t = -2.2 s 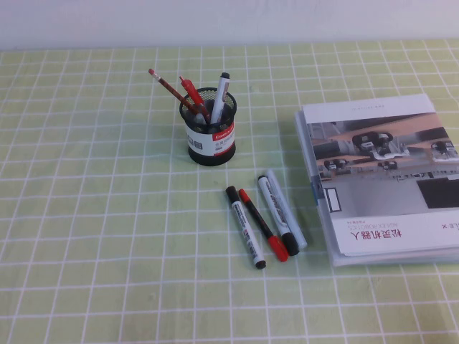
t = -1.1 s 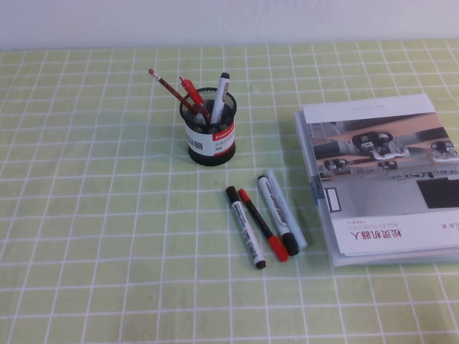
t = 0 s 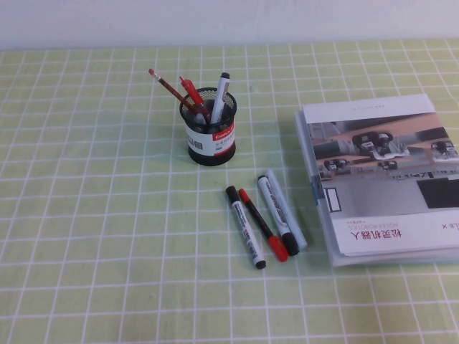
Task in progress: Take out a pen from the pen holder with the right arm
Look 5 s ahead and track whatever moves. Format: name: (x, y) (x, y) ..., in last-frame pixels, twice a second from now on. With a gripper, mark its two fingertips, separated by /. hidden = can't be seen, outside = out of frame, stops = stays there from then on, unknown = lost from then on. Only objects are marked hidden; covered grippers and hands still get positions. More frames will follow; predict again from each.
grey pen: (207, 136) (207, 136) (207, 136) (207, 136) (207, 136) (207, 136) hidden hidden hidden (201, 94) (240, 96)
red pencil with eraser: (185, 102) (185, 102) (185, 102) (185, 102) (185, 102) (185, 102) (185, 102) (184, 110) (183, 113) (184, 104) (193, 123)
black robot gripper: outside outside (324, 157)/(332, 149) (239, 137)/(255, 128) (195, 125)/(224, 106) (181, 119)/(207, 102) (186, 115)/(205, 103) (187, 113)/(202, 104) (187, 103)/(198, 96) (194, 64)/(205, 58) (230, 60)/(241, 54)

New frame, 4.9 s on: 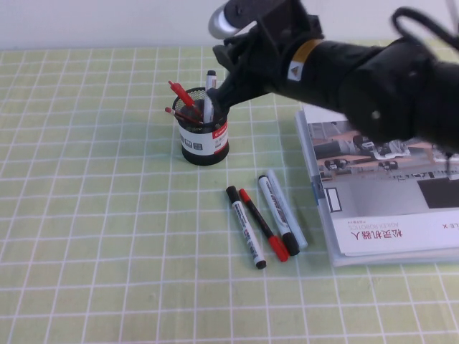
grey pen: (222, 85) (278, 165) (280, 210) (260, 221) (240, 231) (236, 231) stops
black robot gripper: (216, 50)/(227, 44) (268, 128)/(280, 124) (268, 174)/(281, 172) (242, 187)/(256, 184) (217, 200)/(232, 196) (229, 191)/(246, 187) (301, 189)/(314, 181) (380, 208)/(387, 197) outside outside outside

